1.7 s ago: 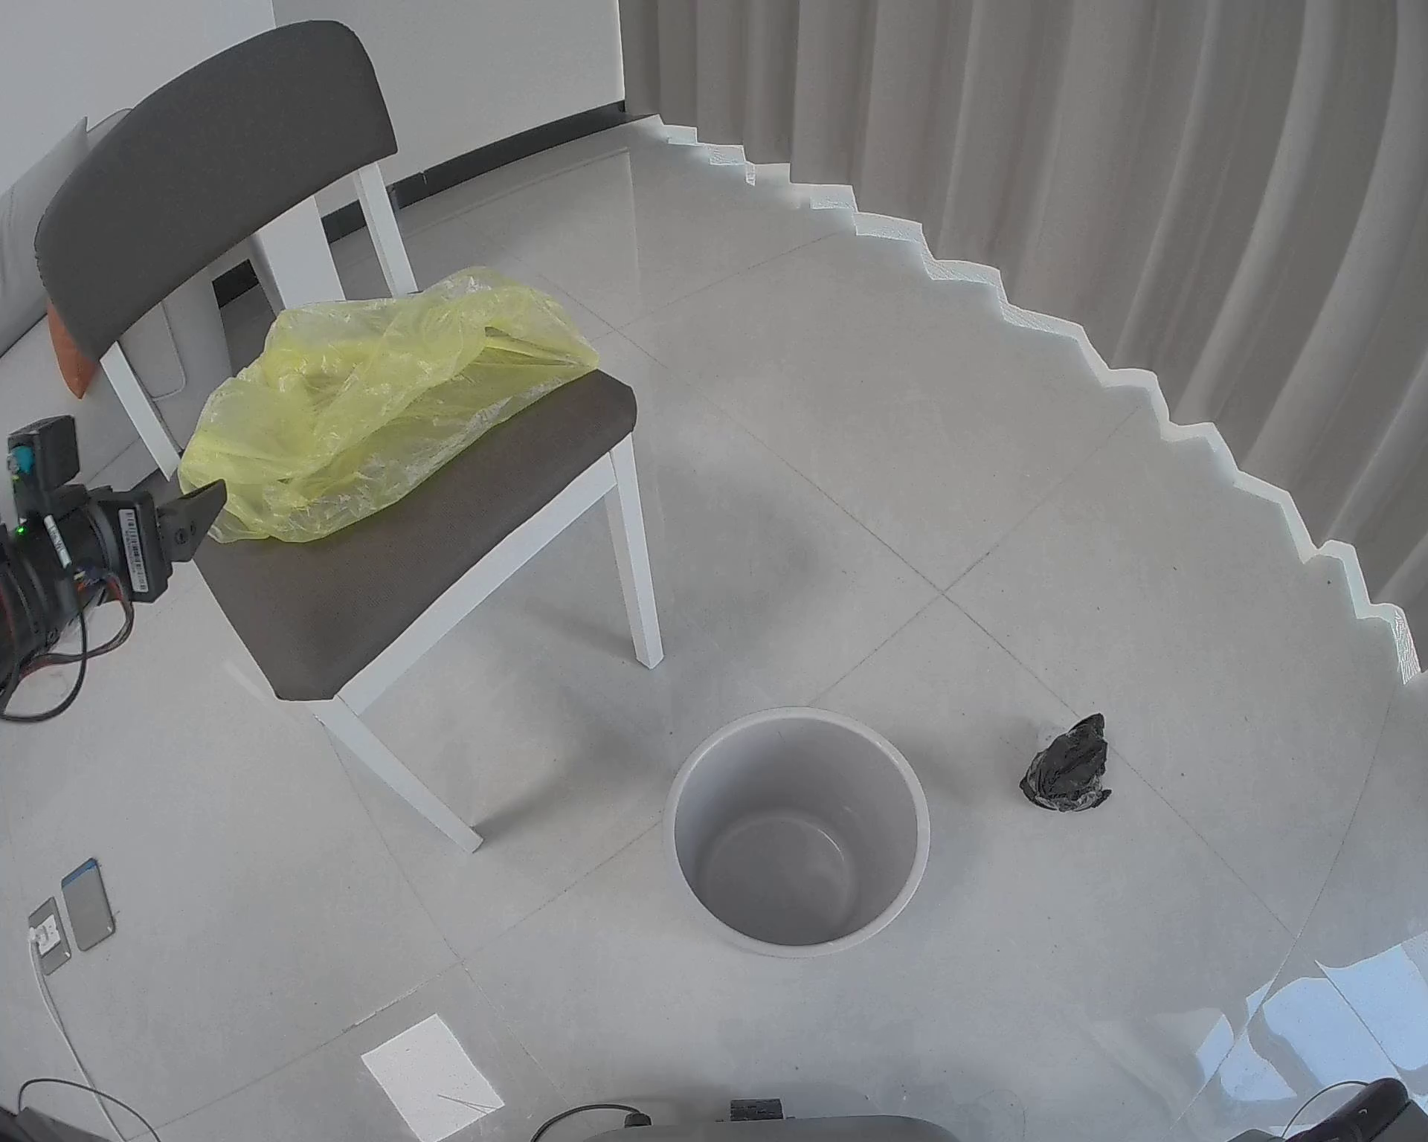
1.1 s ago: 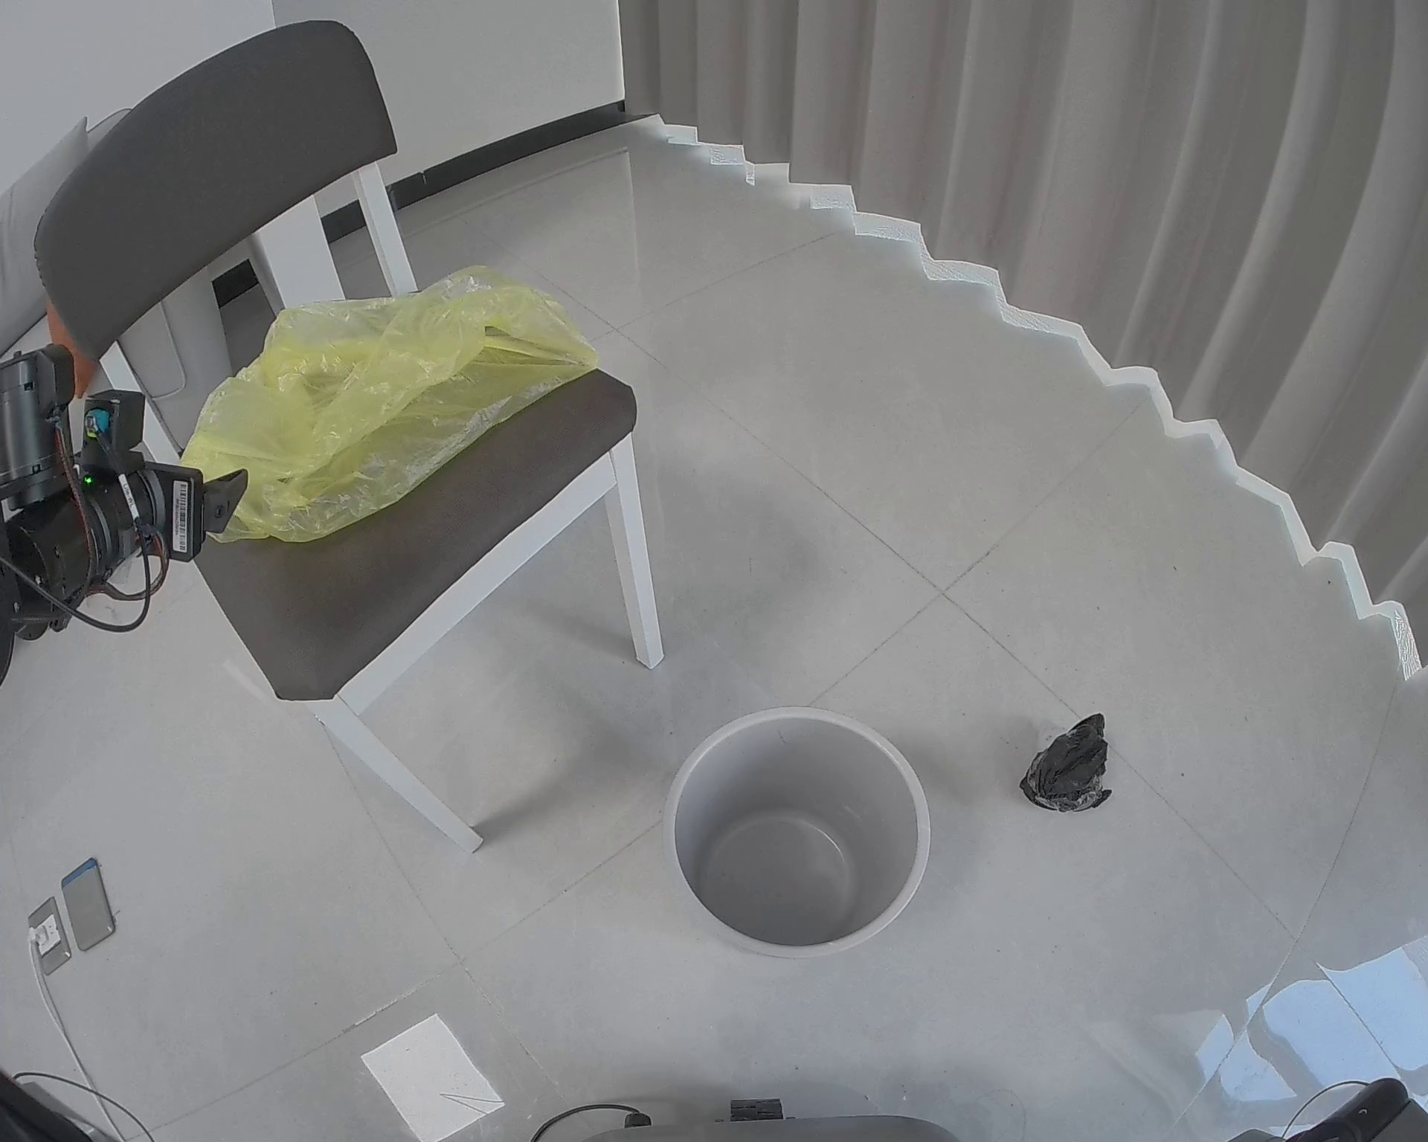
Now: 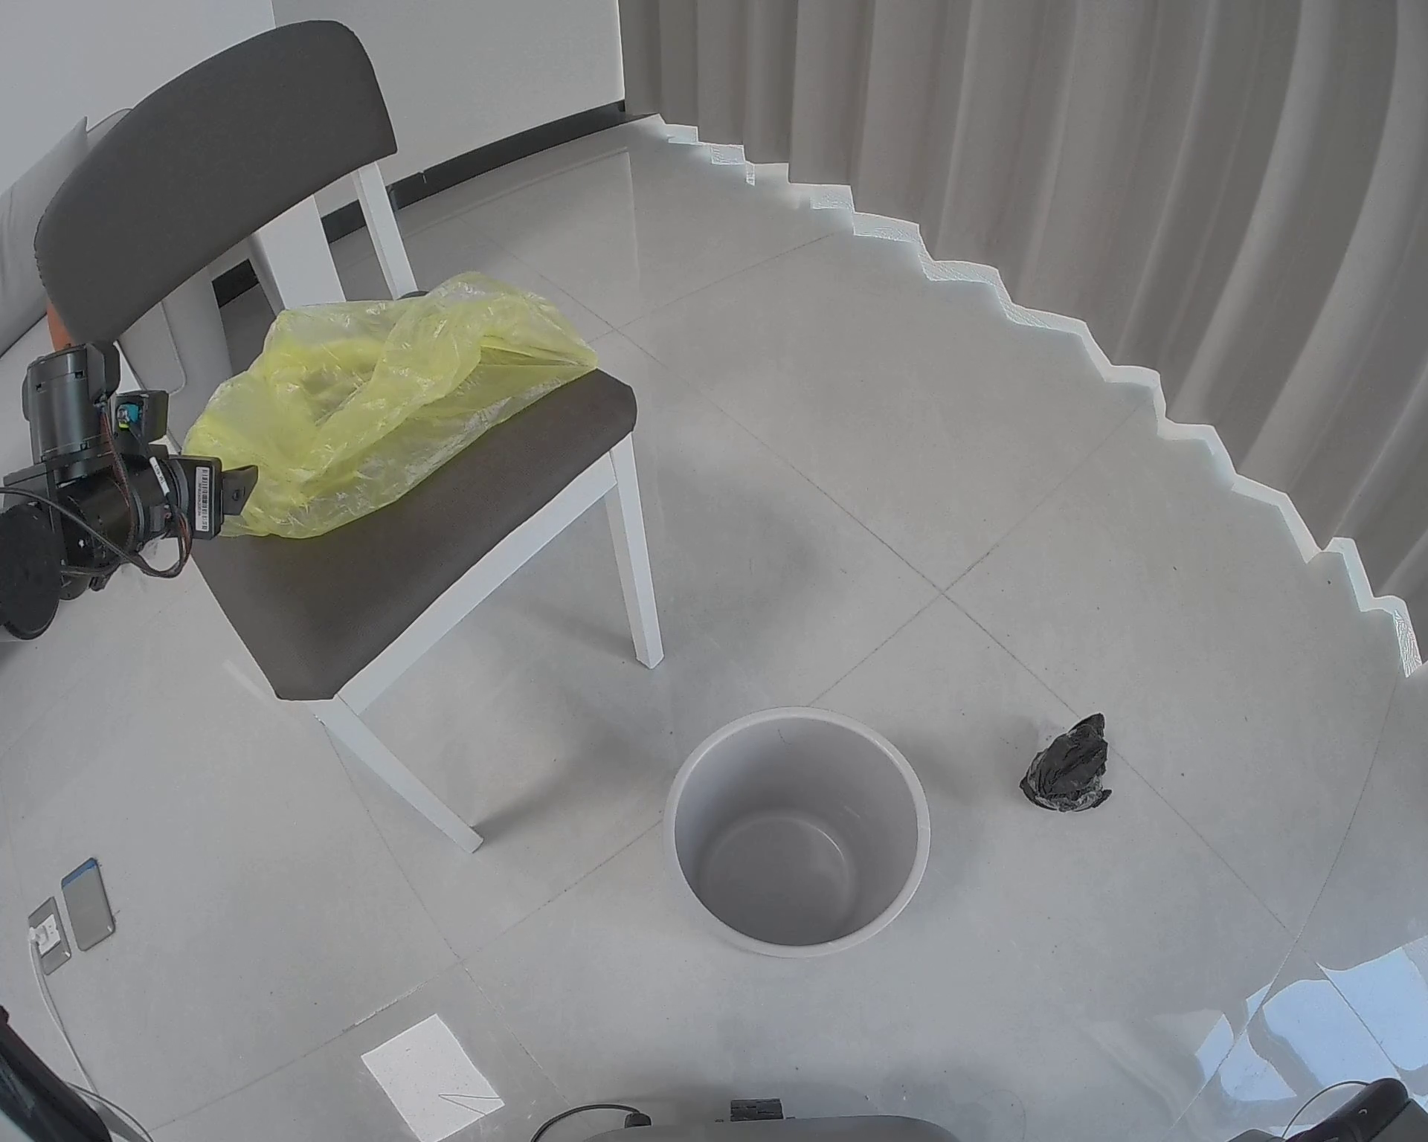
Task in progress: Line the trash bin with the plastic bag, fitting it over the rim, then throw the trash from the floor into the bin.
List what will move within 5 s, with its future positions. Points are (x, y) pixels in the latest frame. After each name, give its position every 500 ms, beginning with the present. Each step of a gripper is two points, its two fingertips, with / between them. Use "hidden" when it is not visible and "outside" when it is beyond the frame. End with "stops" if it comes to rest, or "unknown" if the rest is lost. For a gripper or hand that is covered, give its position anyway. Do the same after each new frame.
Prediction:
yellow plastic bag: (377, 406) (377, 404) (376, 403) (383, 377) (420, 364) (506, 394) (594, 394) (628, 421) (659, 440) (677, 429) (694, 419)
robot's left gripper: (157, 473)/(253, 482) (162, 453)/(257, 455) (199, 458)/(235, 456) (228, 413)/(233, 413) (343, 262)/(350, 264) (396, 204)/(401, 212) (464, 206)/(469, 217) (487, 198)/(490, 213) (491, 216)/(495, 233) (499, 201)/(503, 218) (499, 180)/(503, 197)
robot's right gripper: outside outside outside outside outside (1392, 456)/outside (1311, 420)/(1363, 419) (1183, 345)/(1244, 366) (1077, 335)/(1147, 356) (1064, 476)/(1133, 479) (1086, 516)/(1148, 507)

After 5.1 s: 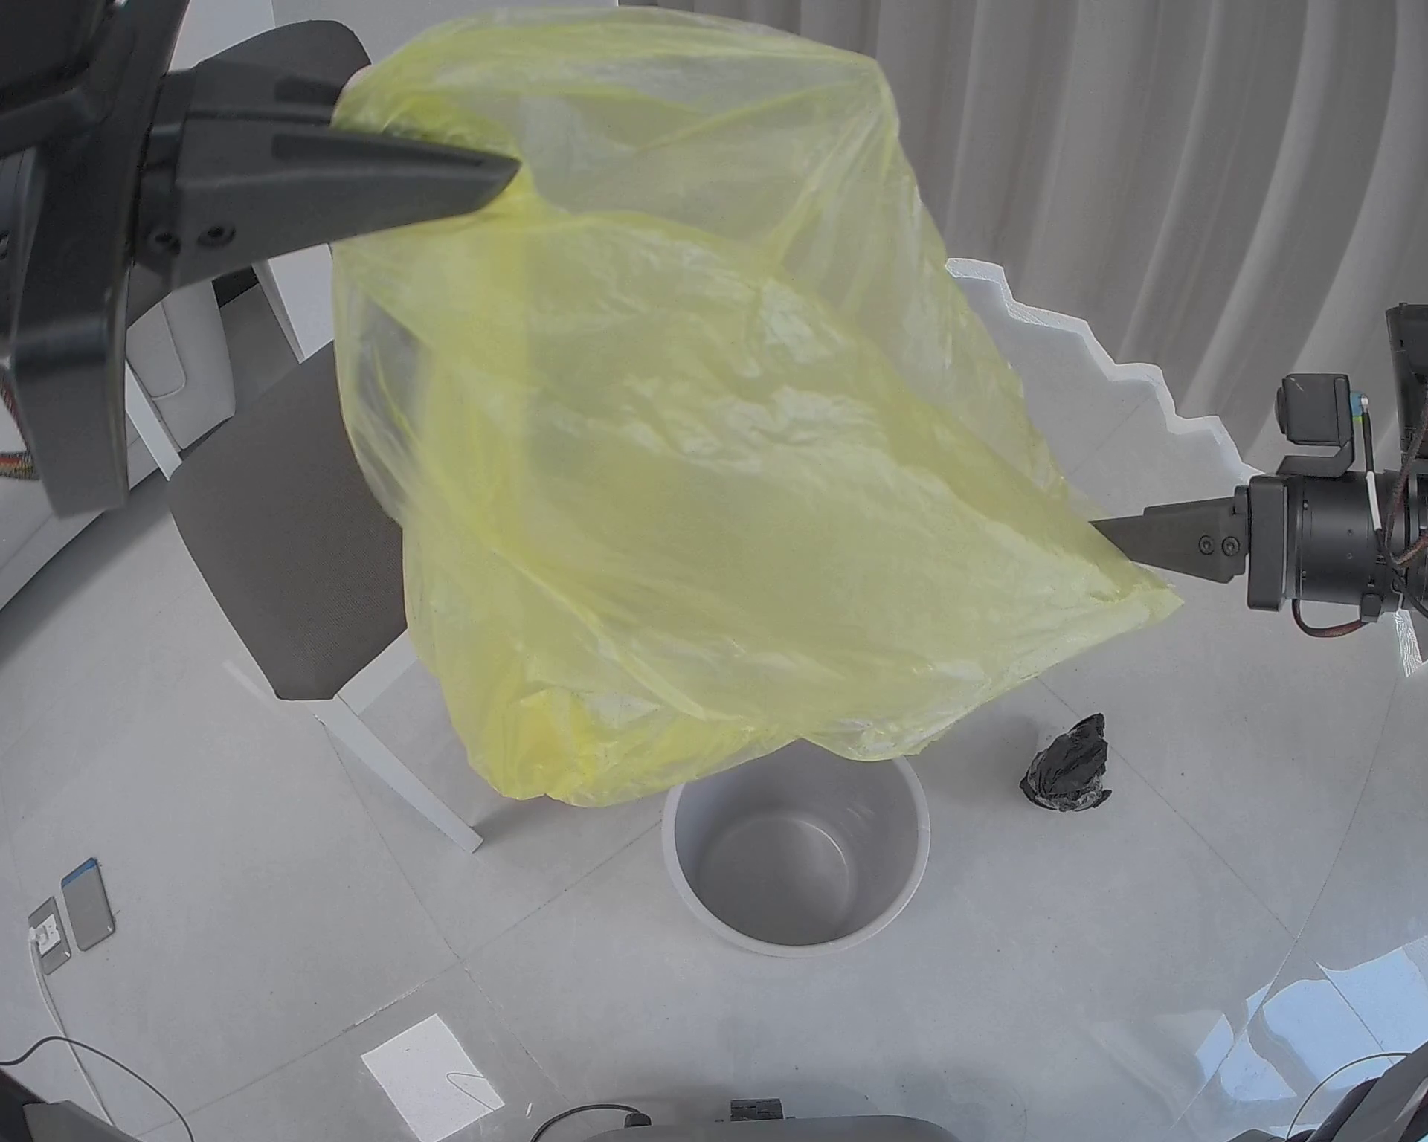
yellow plastic bag: (694, 415) (689, 386) (687, 388) (721, 384) (770, 496) (822, 636) (836, 741) (826, 820) (828, 872) (833, 872) (816, 848)
robot's left gripper: (499, 168)/(503, 185) (487, 142)/(491, 157) (479, 130)/(483, 145) (503, 30)/(511, 37) (545, 447)/(554, 452) (627, 653)/(635, 657) (685, 777)/(692, 780) (700, 871)/(707, 874) (700, 934)/(706, 936) (707, 903)/(713, 904) (672, 849)/(678, 850)
robot's right gripper: (1088, 528)/(1148, 516) (1075, 536)/(1137, 522) (1059, 537)/(1104, 529) (1081, 540)/(1085, 539) (1088, 501)/(1091, 502) (1062, 570)/(1066, 570) (1015, 645)/(1019, 645) (984, 727)/(988, 726) (983, 795)/(986, 794) (997, 823)/(1001, 822) (970, 791)/(973, 791)

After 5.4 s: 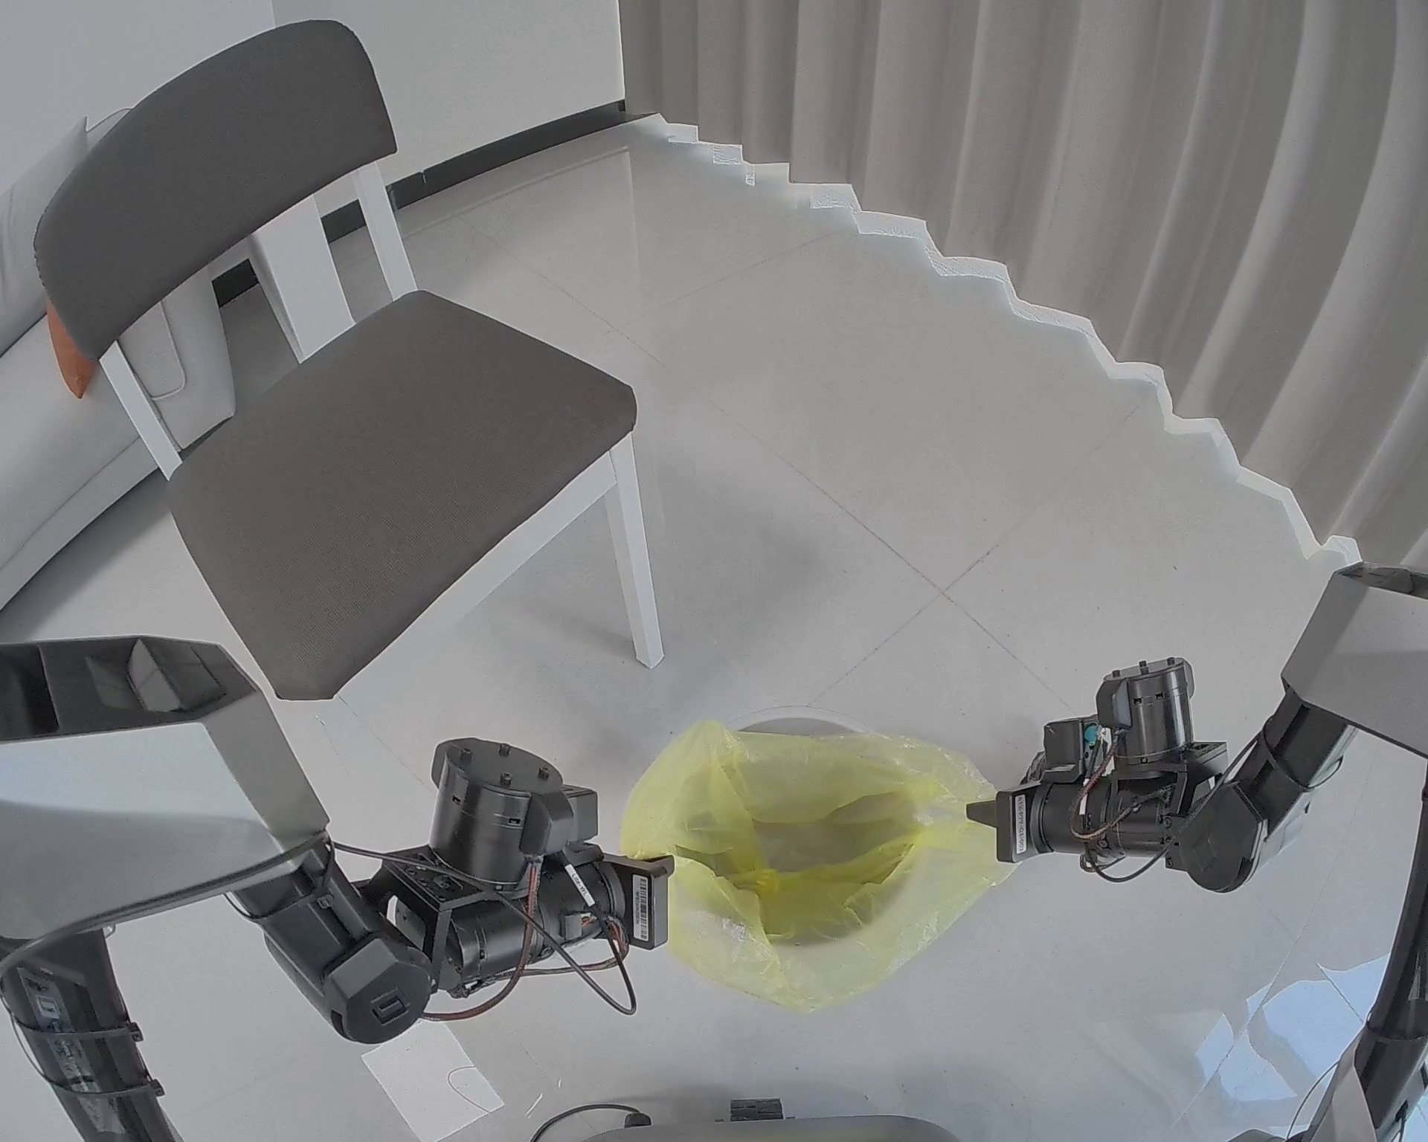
yellow plastic bag: (812, 856) (806, 861) (806, 850) (794, 850) (788, 850) (790, 850) (790, 850) (790, 850) (789, 848) (788, 841) (788, 831)
robot's left gripper: (665, 866)/(671, 867) (651, 870)/(657, 871) (659, 839)/(664, 839) (607, 832)/(704, 851) (586, 830)/(687, 851) (566, 817)/(665, 834) (518, 774)/(618, 788) (497, 783)/(596, 796) (493, 784)/(592, 798) (486, 781)/(586, 795) (469, 795)/(574, 812)
robot's right gripper: (970, 808)/(974, 807) (961, 809)/(969, 807) (952, 813)/(1031, 788) (902, 806)/(982, 747) (862, 813)/(939, 740) (801, 870)/(867, 776) (821, 823)/(879, 735) (788, 791)/(844, 704) (796, 760)/(817, 728) (797, 715)/(799, 711) (788, 635)/(791, 631)

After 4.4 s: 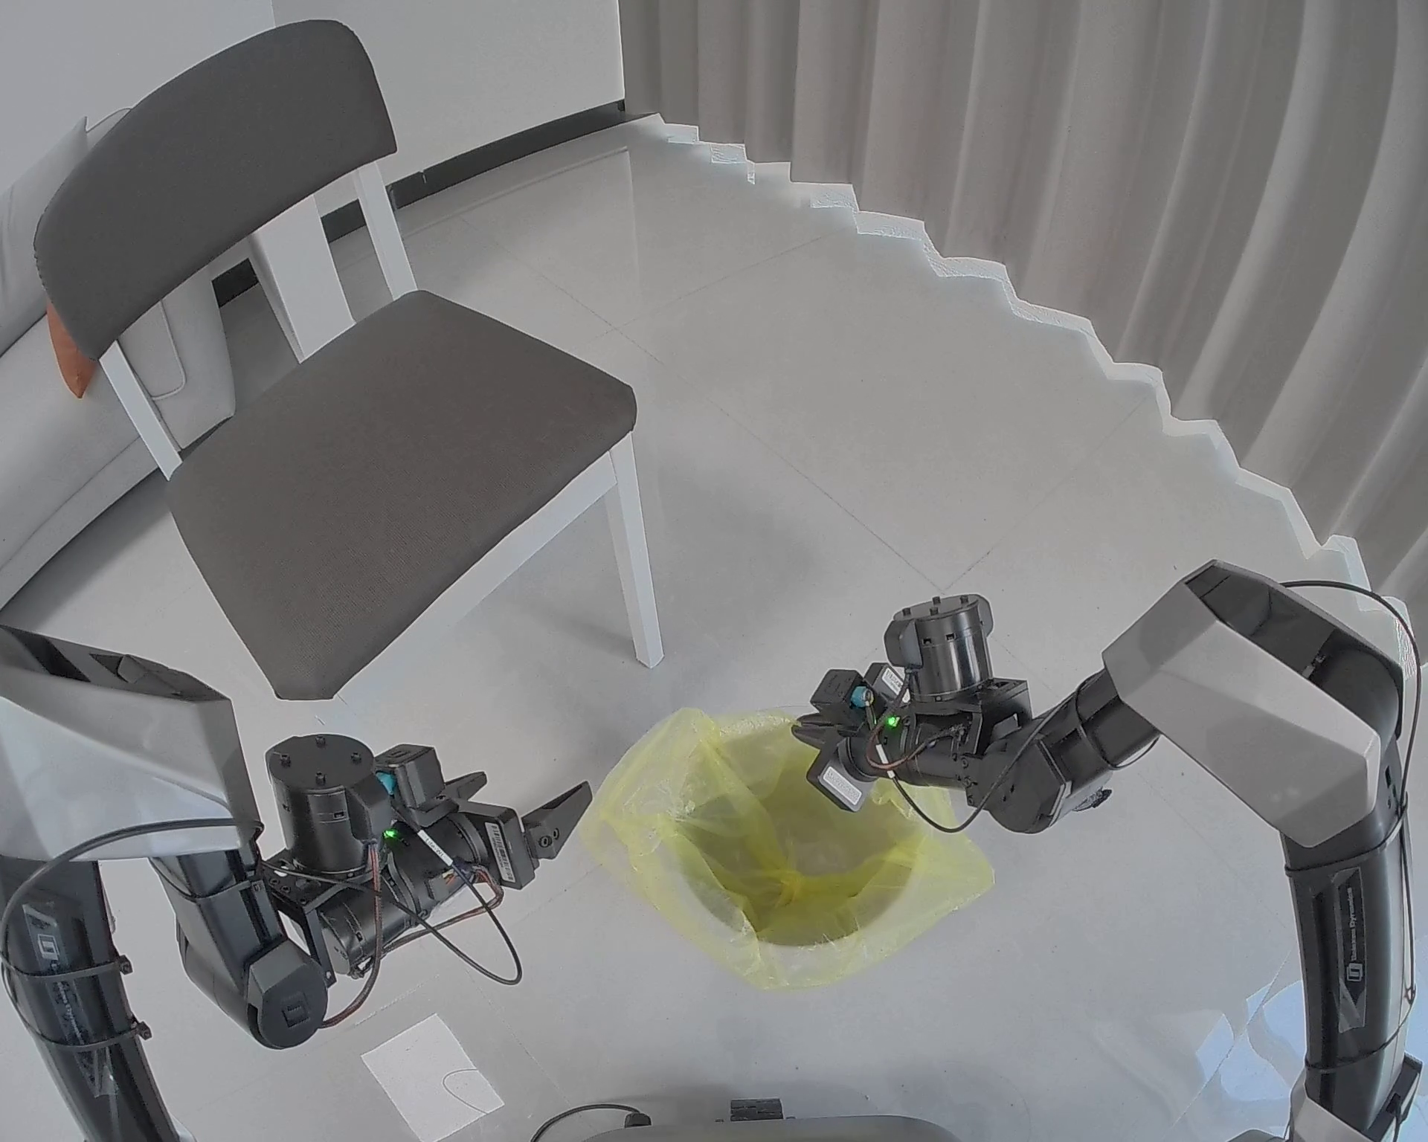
robot's left gripper: (488, 783)/(588, 797) (472, 795)/(576, 812) (471, 798)/(577, 815) (472, 814)/(577, 831) (479, 827)/(585, 847) (504, 801)/(611, 820) (581, 731)/(683, 747) (606, 726)/(699, 741) (599, 738)/(689, 742) (577, 726)/(670, 727) (555, 729)/(650, 730)
robot's right gripper: (797, 727)/(800, 723) (790, 643)/(793, 639) (800, 624)/(803, 620) (782, 662)/(784, 658) (780, 687)/(787, 678) (812, 721)/(878, 641) (1017, 737)/(1096, 685) (1053, 765)/(1133, 719) (1032, 784)/(1113, 736) (991, 805)/(1068, 754) (952, 827)/(1025, 780)

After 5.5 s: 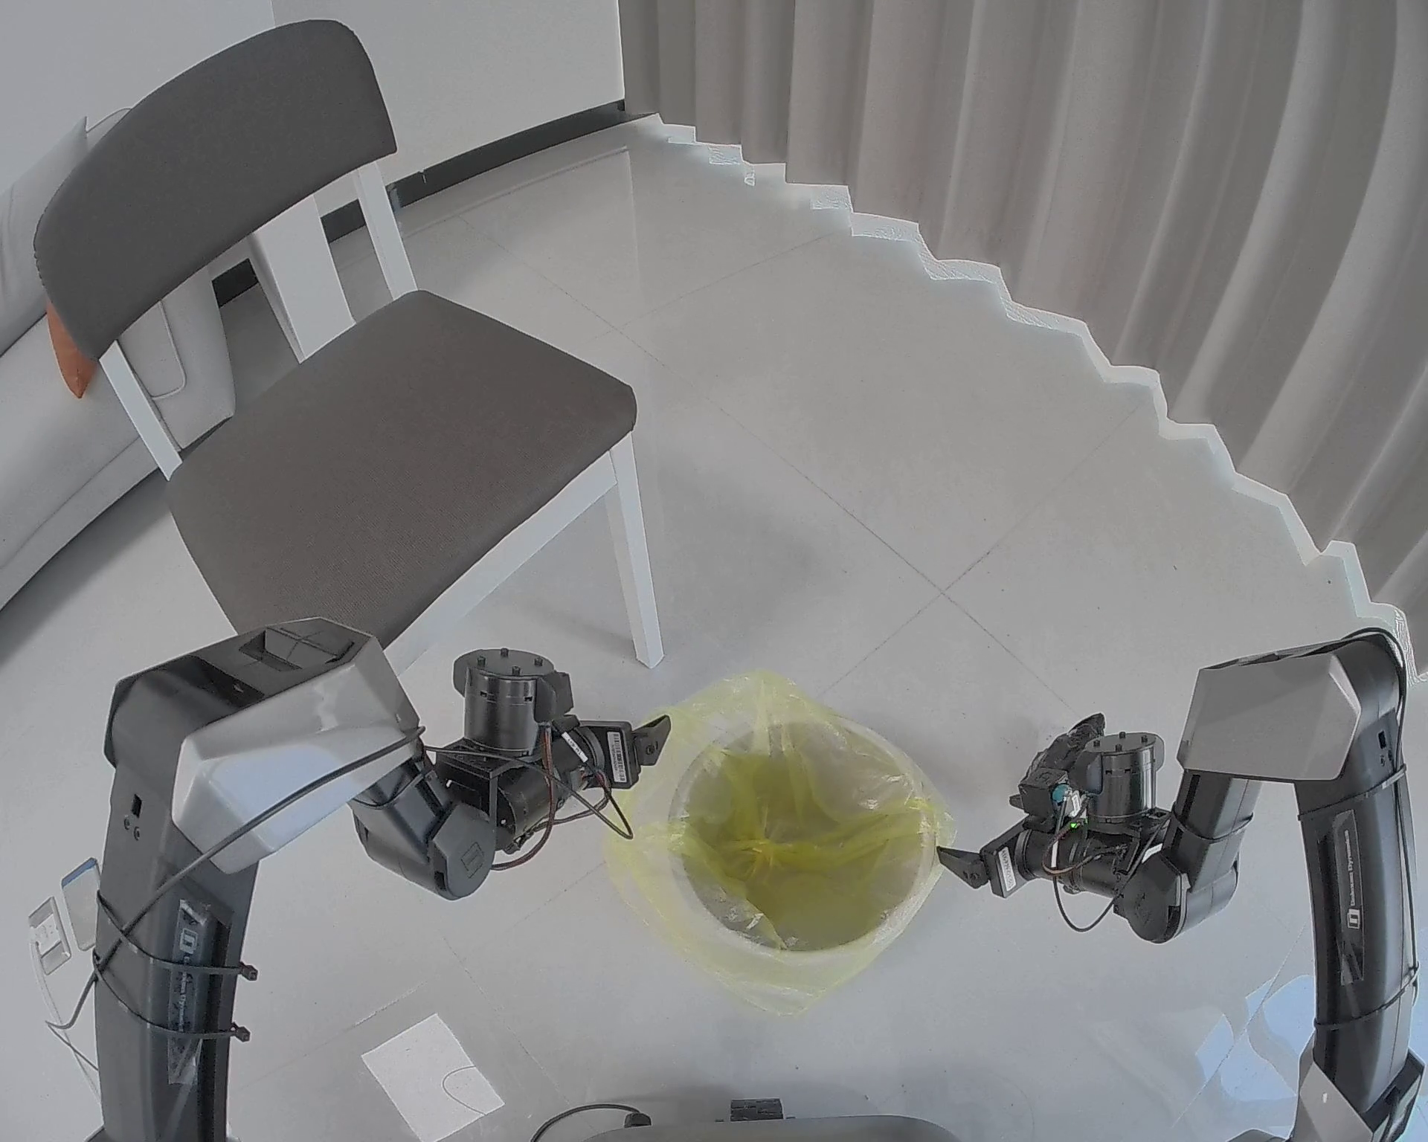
robot's left gripper: (572, 724)/(666, 728) (590, 753)/(680, 766) (577, 769)/(666, 770) (523, 752)/(609, 745) (523, 712)/(614, 708) (532, 717)/(627, 731) (512, 714)/(609, 728) (489, 706)/(591, 721) (520, 787)/(615, 811) (565, 856)/(656, 886) (591, 829)/(679, 857)
robot's right gripper: (940, 847)/(1011, 802) (944, 847)/(1015, 800) (943, 852)/(1014, 805) (972, 842)/(1044, 796) (1039, 789)/(1110, 750) (1075, 746)/(1144, 715) (1084, 746)/(1151, 717) (1154, 734)/(1220, 704) (1157, 713)/(1226, 680) stops

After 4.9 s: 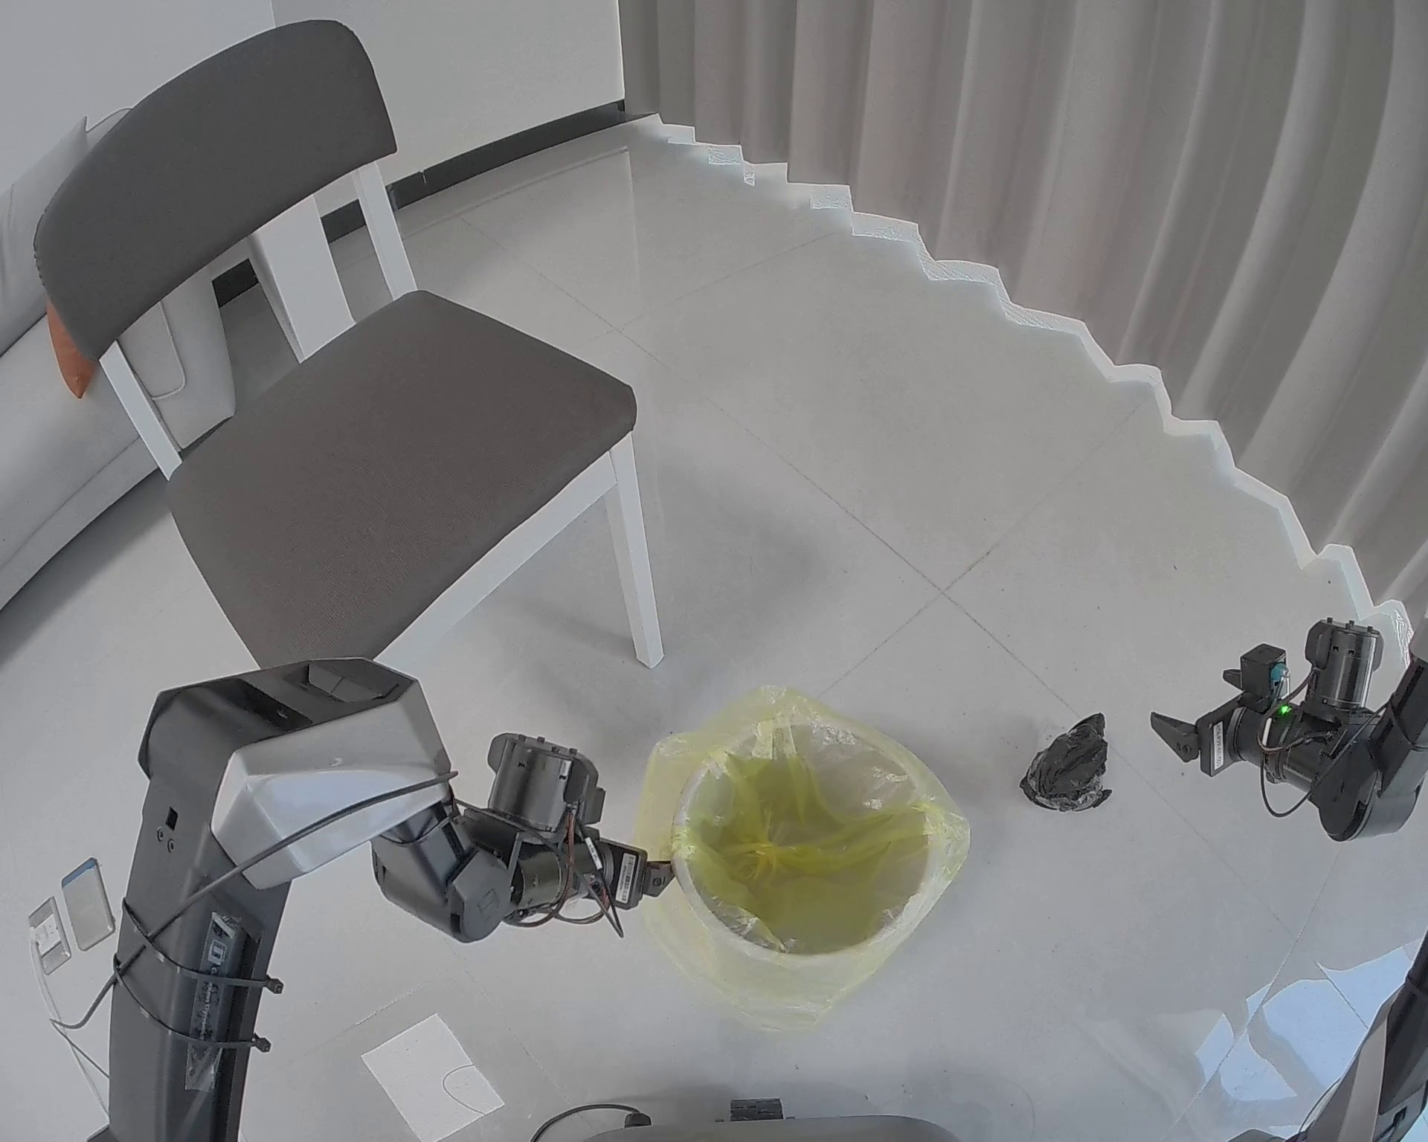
yellow plastic bag: (797, 856) (823, 827) (812, 830) stops
gray round trash bin: (806, 841) (837, 814) (819, 819) stops
robot's left gripper: (584, 844)/(673, 872) (619, 783)/(706, 808) (574, 800)/(660, 828) (532, 782)/(622, 807) (525, 739)/(625, 766) (519, 731)/(622, 759) (521, 732)/(624, 759) (530, 728)/(633, 755) (529, 743)/(631, 771) stops
robot's right gripper: (1159, 714)/(1228, 677) (1159, 711)/(1228, 674) (1155, 707)/(1223, 670) (1071, 673)/(1141, 652) (975, 746)/(1044, 718) (959, 797)/(1026, 764) (926, 812)/(993, 778) (992, 784)/(1055, 752) (1055, 730)/(1117, 702) (1051, 743)/(1111, 715) (1042, 759)/(1100, 731)

